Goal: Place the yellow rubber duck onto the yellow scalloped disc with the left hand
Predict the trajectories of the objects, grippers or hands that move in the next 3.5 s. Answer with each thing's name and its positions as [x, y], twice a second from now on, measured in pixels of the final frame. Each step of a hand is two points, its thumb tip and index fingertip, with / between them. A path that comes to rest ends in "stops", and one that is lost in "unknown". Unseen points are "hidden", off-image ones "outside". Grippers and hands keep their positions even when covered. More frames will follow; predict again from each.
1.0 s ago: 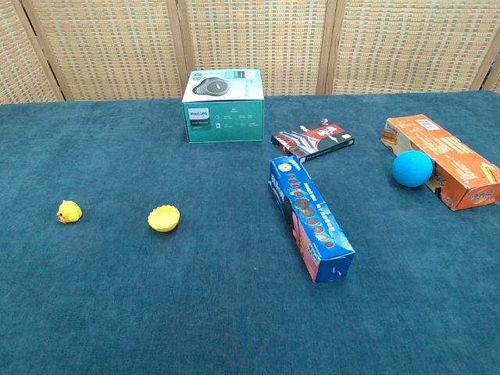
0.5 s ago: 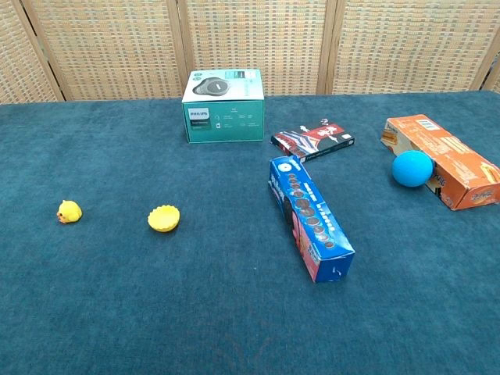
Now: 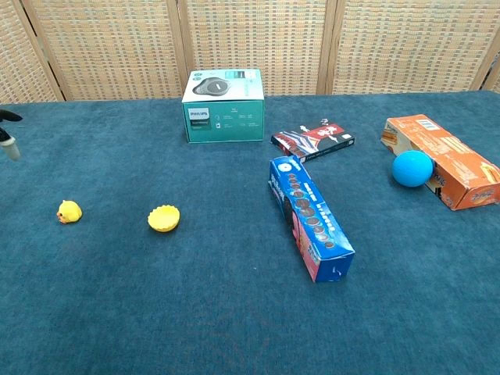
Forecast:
yellow rubber duck: [69, 212] [69, 212] [69, 212] [76, 202] [110, 196] [152, 207] [162, 214] [163, 214]
left robot hand: [0, 186]/[16, 159] [48, 207]/[66, 182] [61, 218]/[73, 197] [73, 211]/[81, 193] [107, 207]/[116, 186] [148, 217]/[157, 197] [148, 227]/[187, 163] [40, 157]/[72, 58]

